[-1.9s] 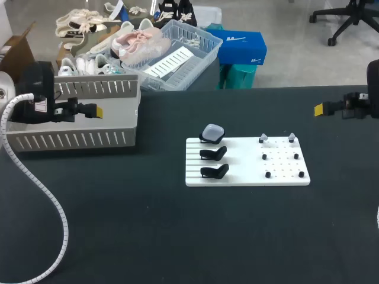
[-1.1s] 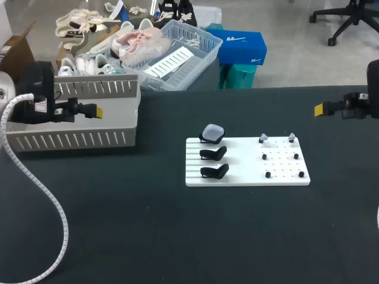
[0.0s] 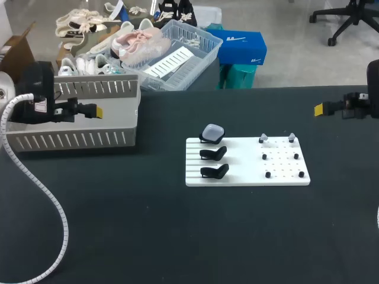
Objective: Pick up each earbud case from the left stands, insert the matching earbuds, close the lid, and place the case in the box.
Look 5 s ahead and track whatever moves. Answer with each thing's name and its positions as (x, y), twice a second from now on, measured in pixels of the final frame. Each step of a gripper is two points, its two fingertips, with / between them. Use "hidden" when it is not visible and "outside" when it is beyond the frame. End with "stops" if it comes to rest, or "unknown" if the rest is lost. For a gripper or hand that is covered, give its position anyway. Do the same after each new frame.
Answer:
robot's left gripper: (74, 119)/(101, 115) (100, 106)/(123, 115) (136, 103)/(149, 125) (166, 110)/(168, 137) (185, 113)/(188, 139) (194, 115)/(196, 140) (197, 119)/(199, 142) (202, 119)/(205, 141) (206, 129)/(209, 143) (208, 131)/(210, 140) (208, 131)/(210, 140)

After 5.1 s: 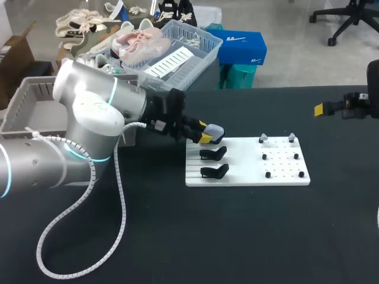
lavender earbud case: (213, 133) (213, 133) (213, 131) (213, 127) (215, 119) (220, 109) (229, 103) (236, 102) (239, 103) stops
robot's left gripper: (208, 131)/(210, 140) (209, 131)/(212, 139) (209, 132)/(210, 139) (209, 130)/(210, 136) (207, 119)/(209, 125) (214, 107)/(215, 113) (225, 106)/(227, 112) (231, 102)/(233, 109) (234, 105)/(236, 111) (235, 107)/(237, 113) (236, 110)/(237, 117)
robot's right gripper: (318, 113)/(343, 115) (318, 113)/(343, 115) (318, 113)/(343, 115) (318, 113)/(343, 115) (318, 113)/(343, 115) (313, 111)/(338, 111) (278, 113)/(300, 106) (253, 108)/(273, 100) (245, 107)/(264, 99) (246, 104)/(264, 96) (255, 94)/(274, 84)

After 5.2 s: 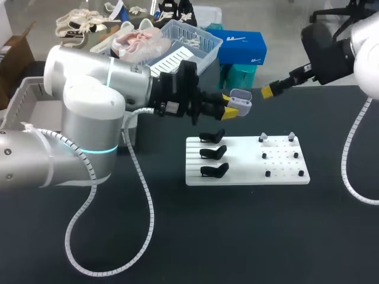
lavender earbud case: (240, 102) (243, 94) (244, 97) (243, 99) (242, 101) (242, 102) (243, 112) stops
robot's left gripper: (235, 105)/(236, 112) (239, 92)/(240, 99) (241, 99)/(243, 107) (239, 101)/(240, 110) (238, 103)/(240, 112) (238, 104)/(240, 112) (239, 114)/(241, 123) stops
robot's right gripper: (266, 94)/(285, 85) (282, 111)/(303, 103) (285, 116)/(308, 110) (284, 117)/(307, 110) (285, 119)/(308, 113) (287, 124)/(310, 118) (289, 125)/(312, 120) (295, 133)/(318, 125) (294, 141)/(319, 129) (284, 139)/(313, 131) (289, 139)/(313, 131)

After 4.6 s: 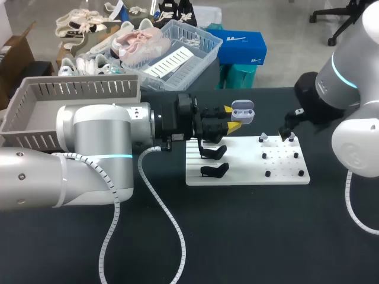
robot's right gripper: (284, 138)/(314, 130) (289, 139)/(312, 131) (288, 139)/(308, 131) (289, 138)/(303, 133) (288, 140)/(302, 135) (288, 141)/(301, 135) (287, 141)/(300, 135) (288, 141)/(299, 136) (290, 141)/(298, 137) stops

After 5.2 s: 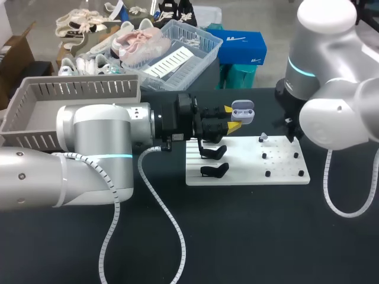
lavender earbud: hidden hidden hidden hidden (292, 136) (290, 130) (286, 119) (278, 111) (264, 109) (253, 107) (251, 107)
robot's right gripper: (292, 139)/(297, 137) (290, 135)/(295, 133) (291, 135)/(295, 133) (291, 135)/(296, 134) (290, 139)/(296, 138) (287, 134)/(294, 134) (287, 125)/(294, 125) (276, 115)/(282, 116) (263, 109)/(270, 110) (248, 112)/(255, 113) (243, 108)/(249, 109)

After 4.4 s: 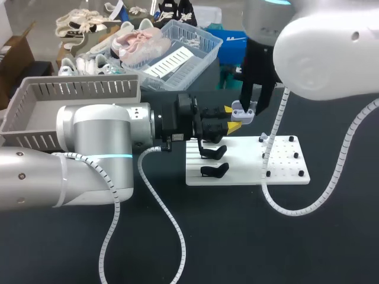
lavender earbud: (253, 107) (252, 107) (250, 107) (249, 107) (248, 108) (248, 109) (247, 110) (247, 112) stops
robot's right gripper: (250, 111)/(257, 113) (242, 108)/(248, 110) (246, 108)/(253, 109) (248, 109)/(254, 111) (246, 109)/(252, 111) (245, 111)/(251, 113) (245, 114)/(251, 115) (242, 114)/(253, 117) (243, 114)/(260, 119) (265, 127)/(284, 132) (280, 140)/(298, 142)

